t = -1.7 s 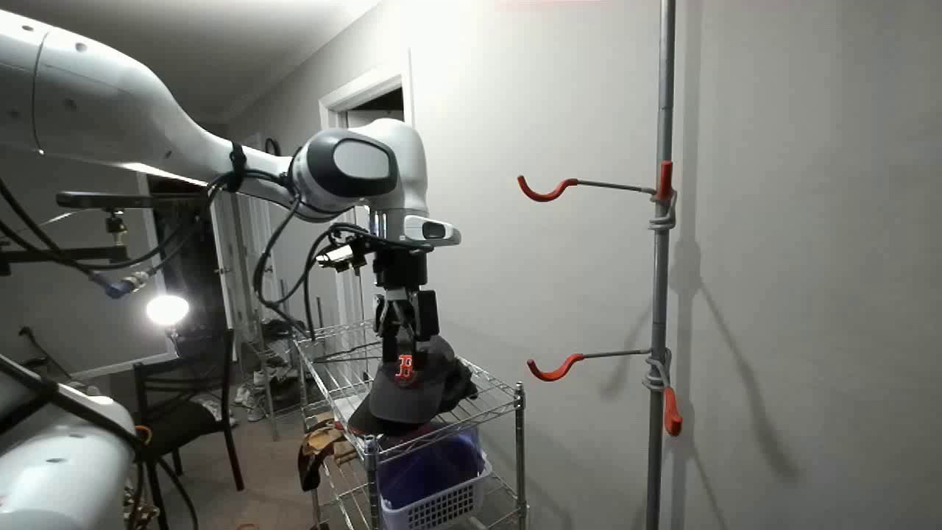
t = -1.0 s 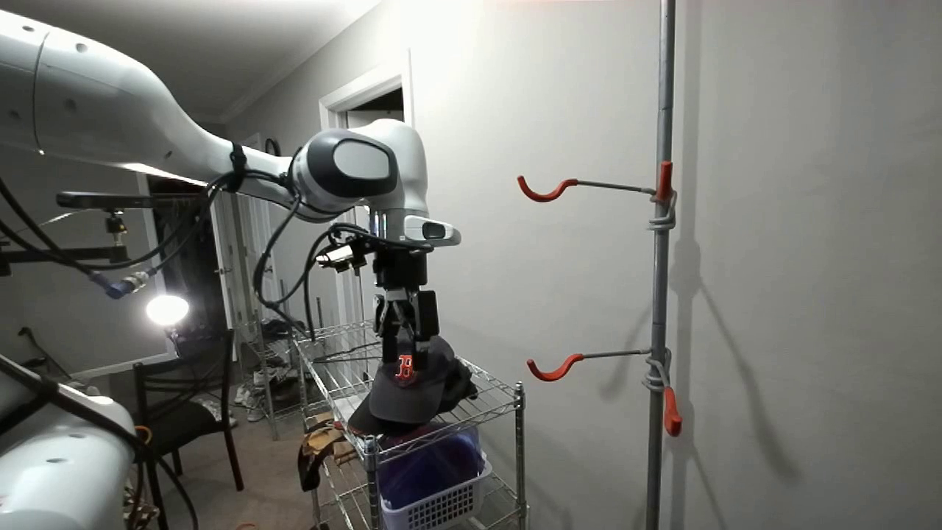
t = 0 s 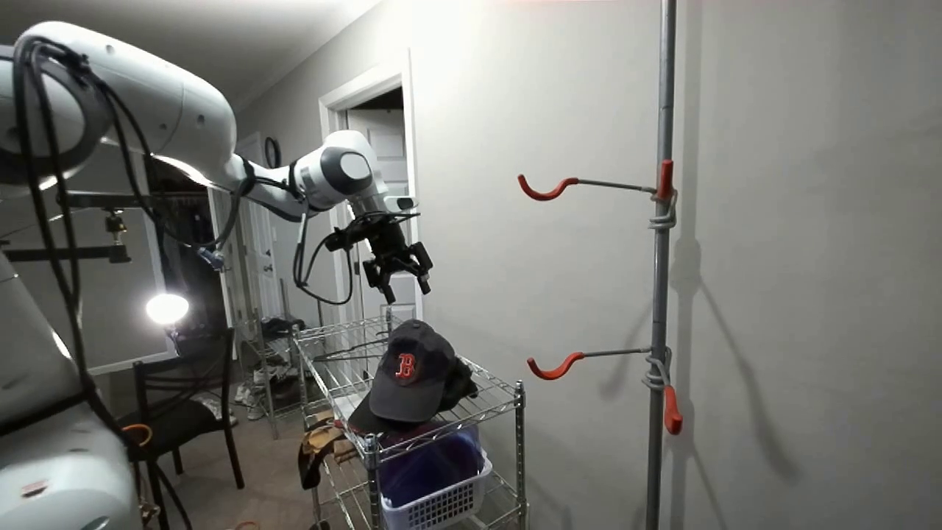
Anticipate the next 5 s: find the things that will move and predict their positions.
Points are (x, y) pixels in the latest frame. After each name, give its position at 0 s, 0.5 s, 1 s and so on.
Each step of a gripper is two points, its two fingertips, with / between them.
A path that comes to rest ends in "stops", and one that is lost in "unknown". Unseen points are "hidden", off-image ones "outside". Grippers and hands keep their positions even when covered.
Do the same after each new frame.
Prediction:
navy cap with red B logo: (412, 371) (412, 371) (412, 371) (412, 372) (413, 373) (424, 356) (423, 336) (424, 353) (445, 398) (469, 439) (530, 443)
gripper: (426, 295)/(395, 303) (428, 308)/(397, 313) (420, 324)/(388, 326) (418, 336)/(394, 336) (411, 343)/(403, 343) (432, 320)/(431, 320) (440, 290)/(438, 290) (392, 288)/(390, 289) (386, 337)/(385, 337) (467, 386)/(467, 386) (539, 390)/(538, 390)

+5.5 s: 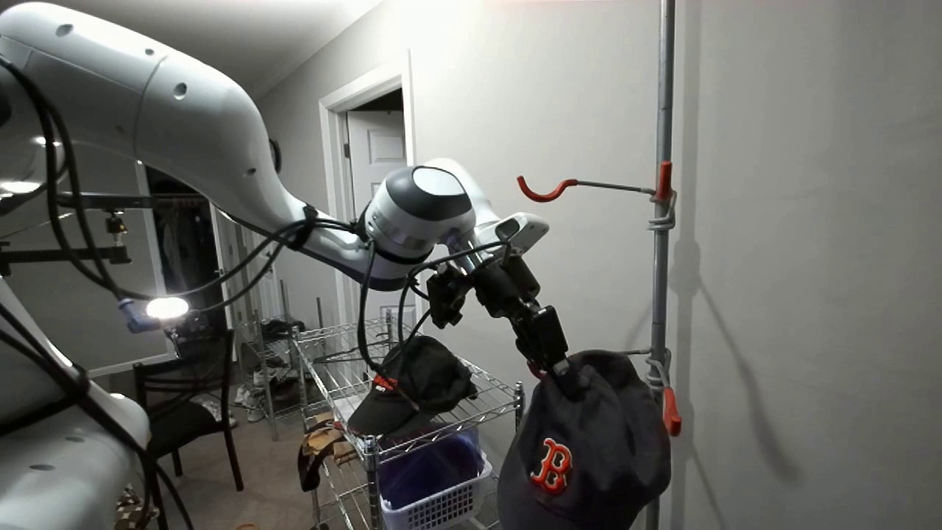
navy cap with red B logo: (586, 448) (612, 434) (645, 412) (671, 399) (660, 423) (659, 441) (681, 468) (683, 479) (677, 484) (668, 484) (678, 484)
gripper: (576, 393)/(575, 394) (593, 367)/(592, 368) (643, 339)/(642, 340) (667, 322)/(666, 323) (655, 361)/(654, 362) (653, 374)/(652, 375) (661, 370)/(649, 383) (657, 355)/(632, 382) (606, 343)/(576, 366) (536, 339)/(506, 357) (473, 310)/(444, 326)

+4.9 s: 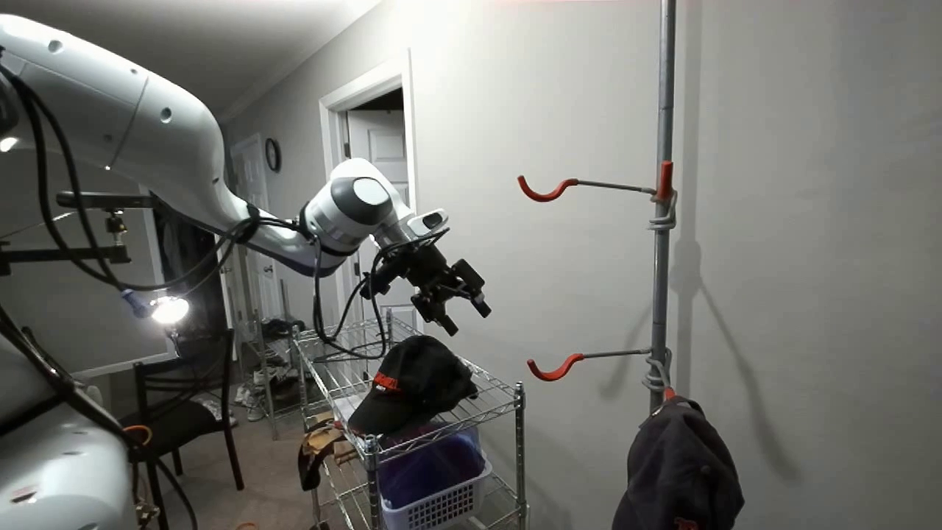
black cap with red lettering: (412, 384) (412, 384) (412, 384) (412, 384) (412, 384) (412, 384) (415, 376) (426, 344) (436, 316) (457, 323) (481, 338)
gripper: (487, 316)/(458, 333) (441, 303)/(411, 316) (423, 310)/(393, 320) (423, 328)/(393, 336) (415, 343)/(393, 347) (408, 350)/(402, 351) (407, 349)/(405, 350) (416, 314)/(414, 315) (432, 274)/(431, 275) (451, 274)/(450, 275) (470, 294)/(469, 294)

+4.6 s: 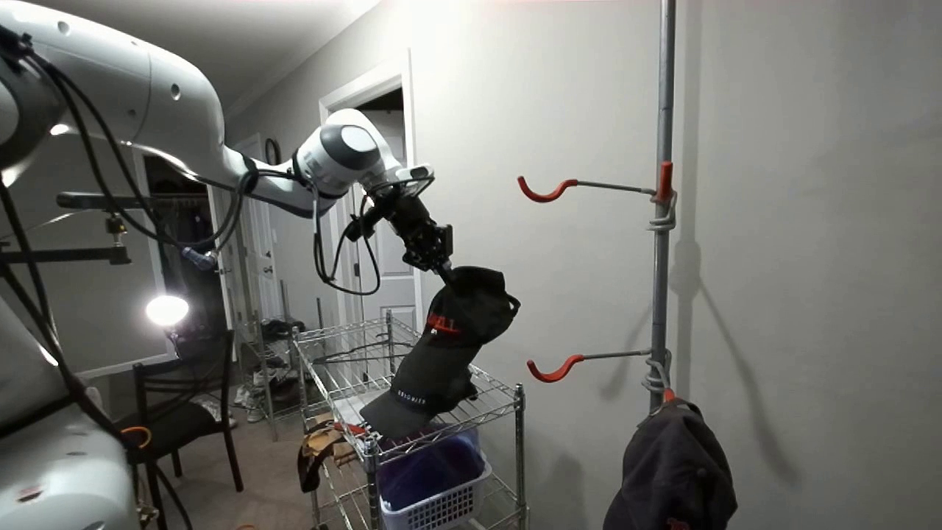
black cap with red lettering: (461, 324) (486, 342) (512, 360) (528, 377) (542, 395) (557, 413) (549, 420) (541, 426) (536, 431) (525, 431) (532, 429)
gripper: (454, 280)/(453, 281) (475, 295)/(474, 296) (500, 315)/(498, 315) (503, 336)/(502, 337) (502, 353)/(500, 354) (510, 355)/(494, 360) (517, 345)/(485, 354) (481, 309)/(447, 323) (440, 299)/(408, 317) (418, 312)/(386, 326) (416, 342)/(384, 354)

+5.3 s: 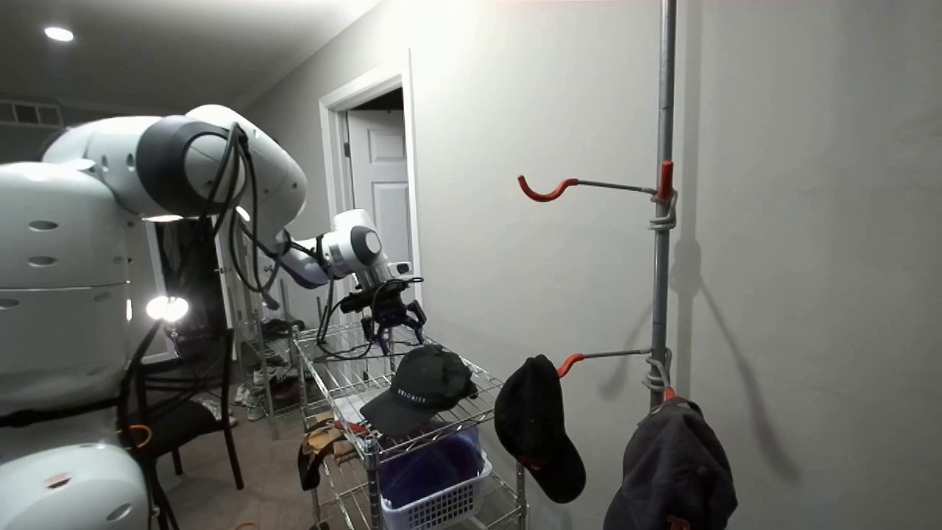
dark grey mesh cap with white lettering: (421, 390) (421, 392) (423, 390) (430, 378) (440, 353) (430, 314) (414, 278) (410, 250) (434, 216) (512, 176) (583, 159)
gripper: (421, 343)/(389, 353) (435, 362)/(406, 370) (430, 366)/(416, 369) (428, 359)/(427, 359) (434, 330)/(433, 331) (422, 294)/(421, 295) (406, 260)/(405, 261) (396, 231)/(395, 232) (420, 196)/(419, 197) (489, 148)/(487, 149) (554, 128)/(552, 130)

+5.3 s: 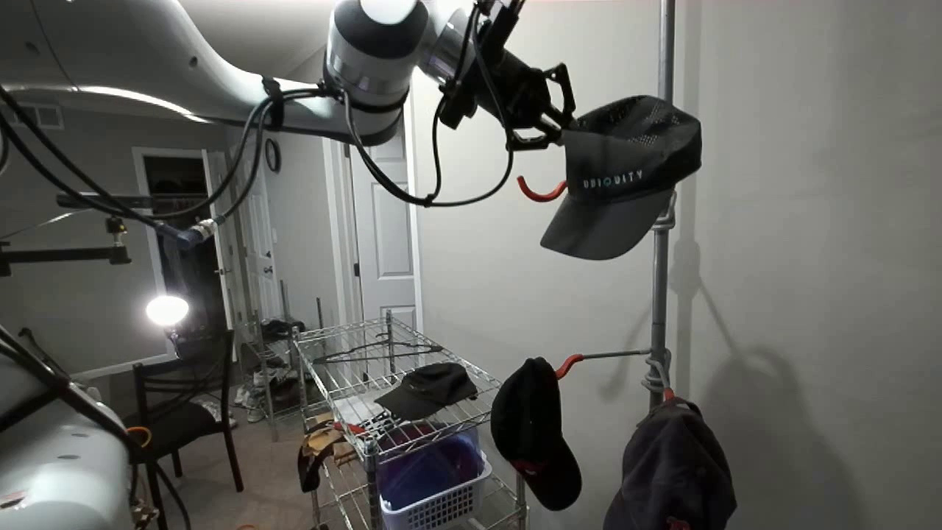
dark grey mesh cap with white lettering: (621, 172) (626, 230) (641, 258) (690, 265) (686, 260) (663, 263) (688, 260) (655, 265) (682, 265) stops
gripper: (587, 144)/(586, 146) (595, 198)/(593, 199) (600, 196)/(586, 209) (596, 173)/(559, 208) (565, 192)/(518, 233) (504, 241)/(462, 275) (446, 265)/(409, 293) (406, 287)/(373, 310) (422, 328)/(387, 339) (430, 360)/(395, 366) (443, 373)/(409, 377)

